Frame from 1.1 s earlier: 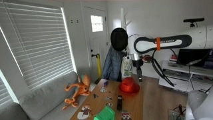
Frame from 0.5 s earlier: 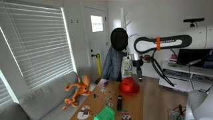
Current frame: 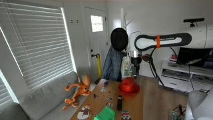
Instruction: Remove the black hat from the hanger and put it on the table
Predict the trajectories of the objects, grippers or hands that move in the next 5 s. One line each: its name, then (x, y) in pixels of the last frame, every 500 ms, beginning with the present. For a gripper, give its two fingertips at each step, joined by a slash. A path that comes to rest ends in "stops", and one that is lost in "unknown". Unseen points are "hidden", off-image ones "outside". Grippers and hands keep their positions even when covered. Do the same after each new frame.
black hat: (119, 39) (119, 39) (119, 39) (119, 39) (119, 39) (119, 39) (119, 39) (119, 39) (120, 38) (120, 37) (121, 36)
gripper: (138, 75)/(136, 79) (132, 68)/(127, 70) (128, 61)/(121, 63) (128, 61)/(121, 63) (126, 56)/(119, 56) (126, 50)/(118, 48) (124, 47)/(117, 44) (125, 46)/(118, 43) (122, 46)/(119, 44) (121, 43)/(120, 43) (120, 41)/(119, 41)

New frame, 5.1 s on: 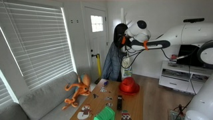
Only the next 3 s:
black hat: (121, 35) (118, 42) (114, 50) (111, 57) (112, 71) (111, 79) (111, 84)
gripper: (119, 41)/(119, 40) (115, 39)/(114, 39) (110, 46)/(109, 45) (115, 58)/(115, 57) (118, 69)/(118, 69) (119, 76)/(118, 76) (118, 78)/(116, 78)

